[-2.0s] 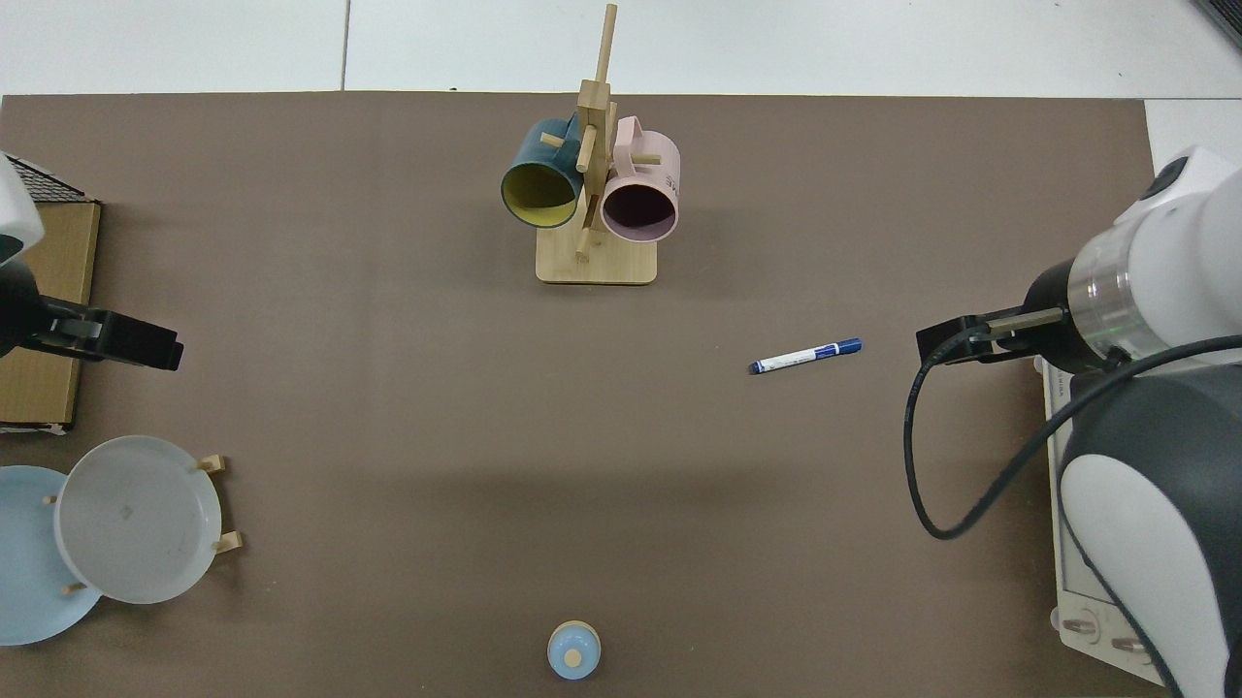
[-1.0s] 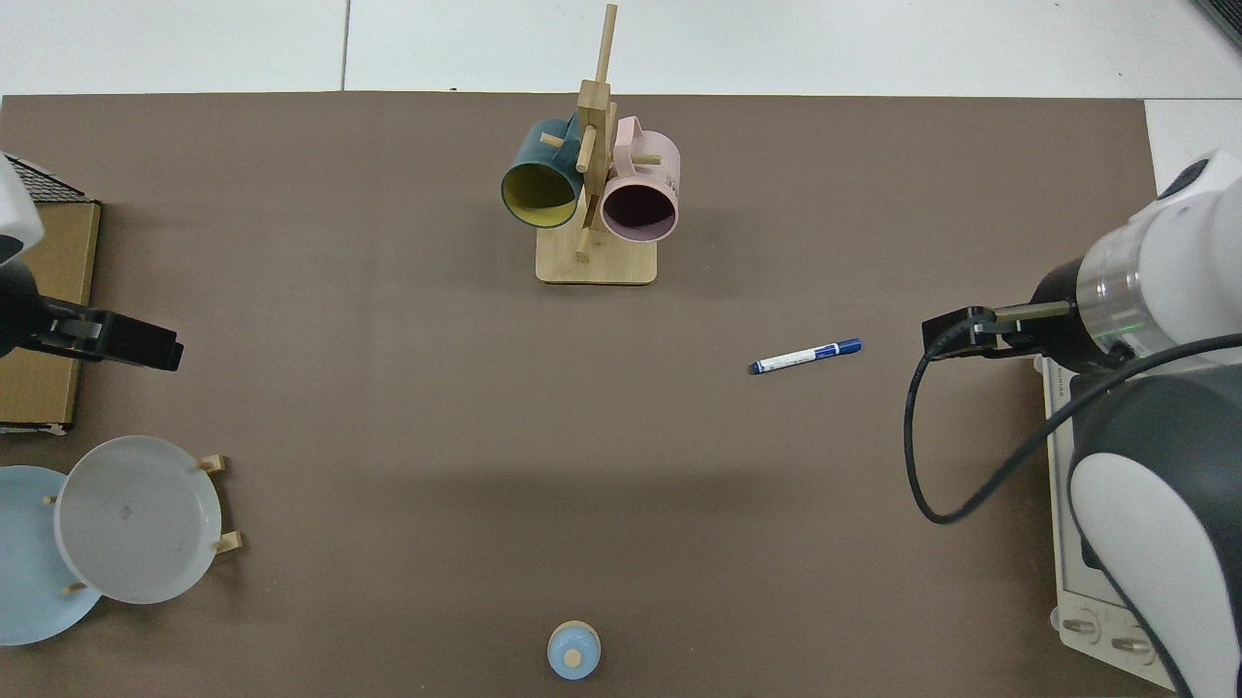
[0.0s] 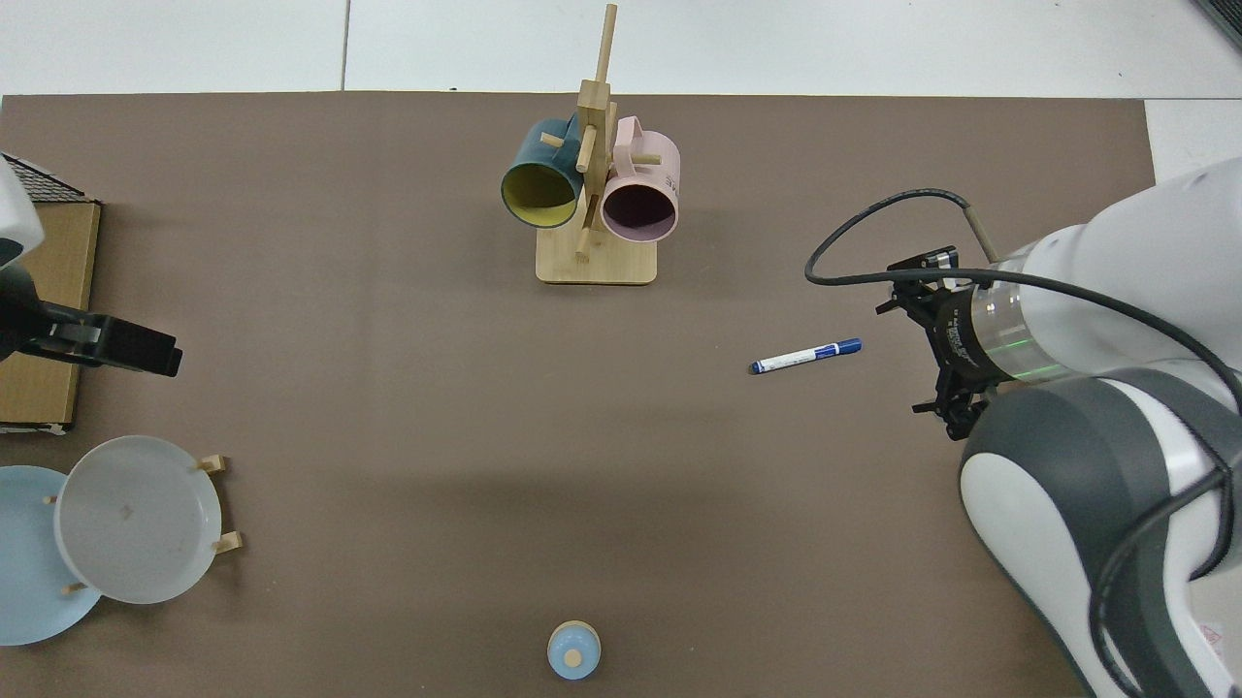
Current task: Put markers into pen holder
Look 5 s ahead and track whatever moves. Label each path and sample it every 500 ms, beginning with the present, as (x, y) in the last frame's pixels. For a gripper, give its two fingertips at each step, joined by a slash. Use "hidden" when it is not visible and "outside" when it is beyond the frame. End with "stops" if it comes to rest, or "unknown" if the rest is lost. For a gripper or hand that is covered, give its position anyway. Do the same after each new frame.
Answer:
blue and white marker: (805, 357) (805, 357) (805, 357) (805, 357) (805, 357) (806, 357) (810, 356) (830, 355) (855, 369) (837, 405) (771, 445)
robot's left gripper: (172, 364)/(64, 347) (173, 370)/(66, 354) (173, 375)/(66, 358) (173, 375)/(66, 358) (173, 375)/(67, 358) (176, 376)/(69, 359) (178, 376)/(71, 359) (180, 377)/(74, 359) (182, 381)/(75, 363) (182, 394)/(80, 366) (171, 422)/(113, 341)
robot's right gripper: (921, 404)/(886, 314) (892, 402)/(869, 325) (861, 411)/(843, 342) (838, 396)/(821, 331) (833, 392)/(814, 329) (825, 379)/(813, 339) (822, 359)/(819, 348) (838, 354)/(834, 342) (893, 359)/(888, 345) (919, 398)/(912, 382) (792, 445)/(787, 428)

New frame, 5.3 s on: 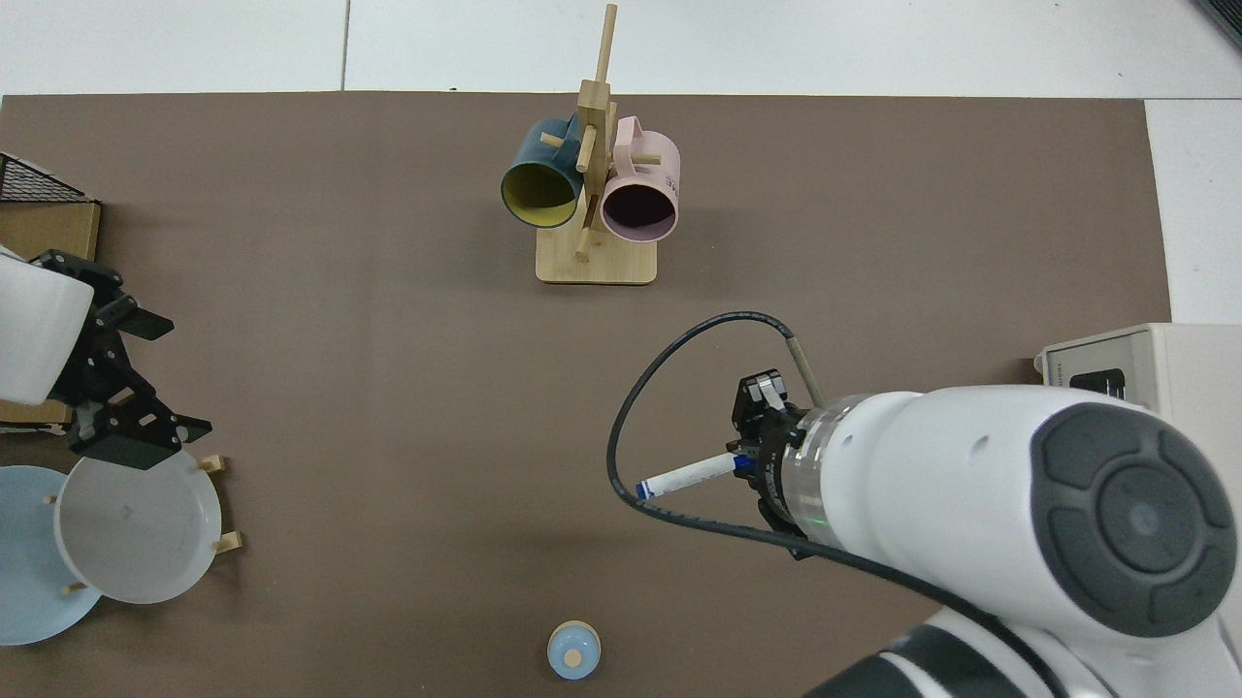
blue and white marker: (714, 467) (634, 477) (581, 461) (563, 453) (563, 452) (563, 452) (564, 448) (563, 443) (574, 427) (523, 425) (404, 409)
robot's left gripper: (200, 430)/(164, 336) (320, 455)/(296, 357) (462, 492)/(430, 397) (557, 495)/(524, 410) (573, 481)/(543, 409) (578, 468)/(553, 407) (569, 460)/(560, 433) (567, 456)/(561, 437) (559, 450)/(552, 432) (515, 444)/(507, 427) (397, 438)/(389, 422)
robot's right gripper: (744, 468)/(738, 450) (667, 482)/(662, 463) (608, 466)/(604, 449) (596, 456)/(593, 439) (597, 456)/(594, 439) (597, 456)/(594, 438) (601, 449)/(597, 432) (600, 449)/(596, 428) (660, 469)/(630, 379) (811, 423)/(747, 350) (909, 380)/(825, 332)

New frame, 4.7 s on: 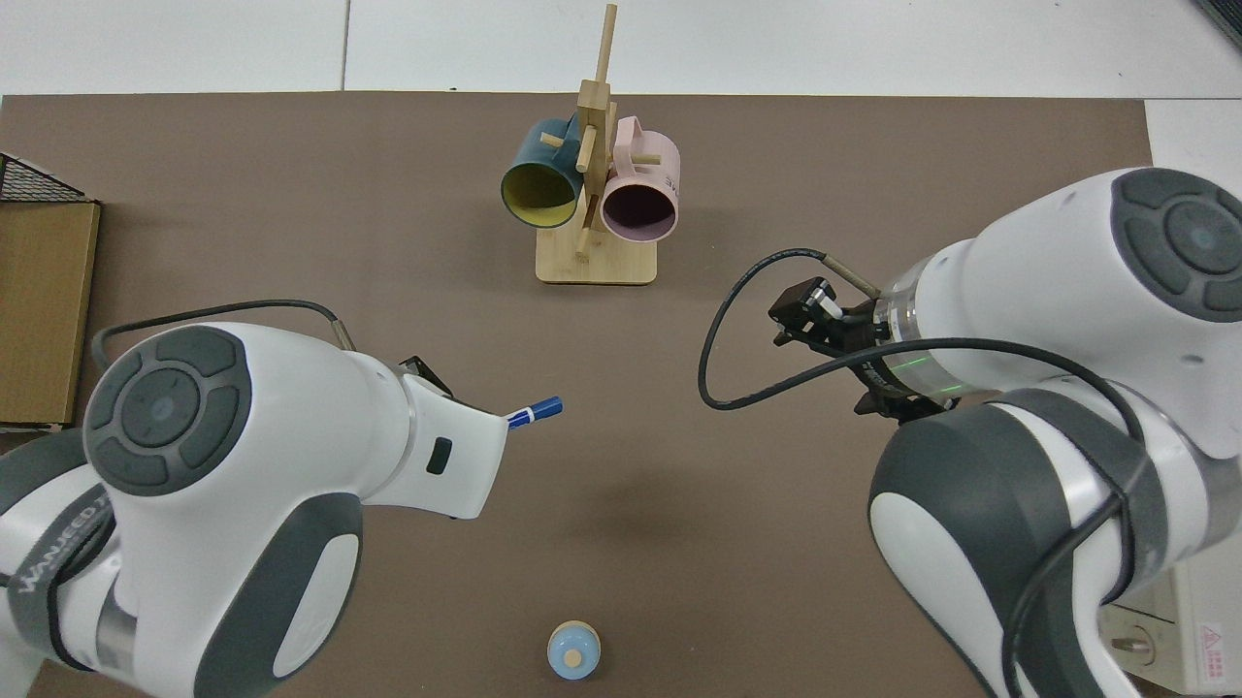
blue and white marker: (497, 425) (336, 397) (73, 335) hidden hidden hidden hidden hidden hidden hidden hidden
robot's left gripper: (484, 448)/(476, 431) (325, 422)/(316, 406) (62, 368)/(52, 349) outside outside outside outside outside outside outside outside
robot's right gripper: (854, 405)/(781, 341) (944, 364)/(855, 328) (972, 349)/(877, 331) (1005, 354)/(905, 337) (1082, 343)/(975, 332) (1079, 340)/(972, 331) (1075, 331)/(968, 322) stops

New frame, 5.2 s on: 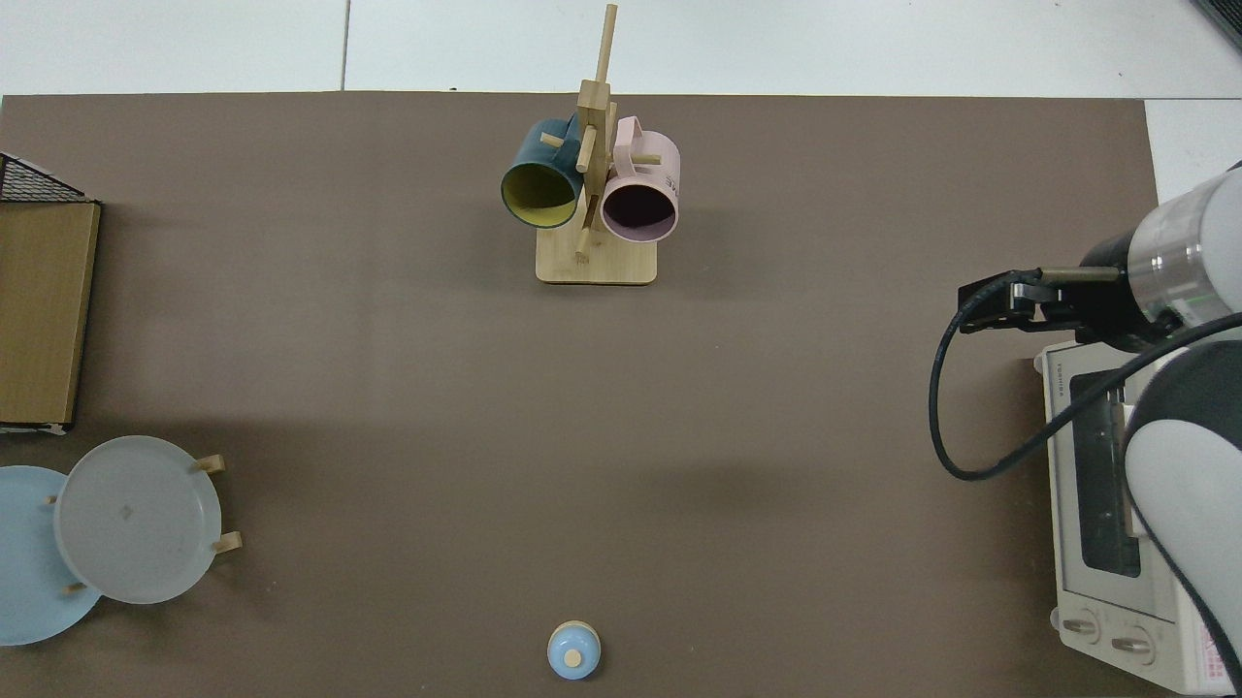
robot's left gripper: outside outside outside outside outside outside outside outside outside outside (96, 410)/outside

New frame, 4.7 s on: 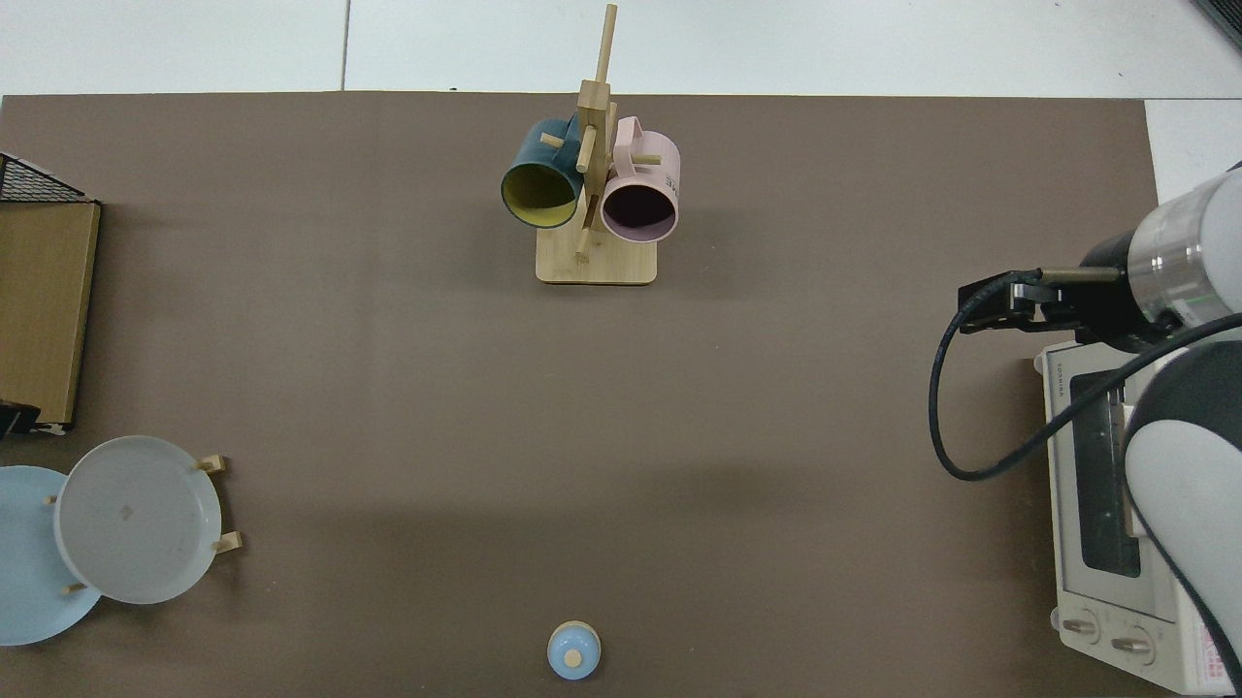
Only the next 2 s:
robot's left gripper: (24, 422)/outside (121, 405)/(15, 374) (131, 386)/(24, 356) (158, 367)/(54, 337) (166, 354)/(62, 328)

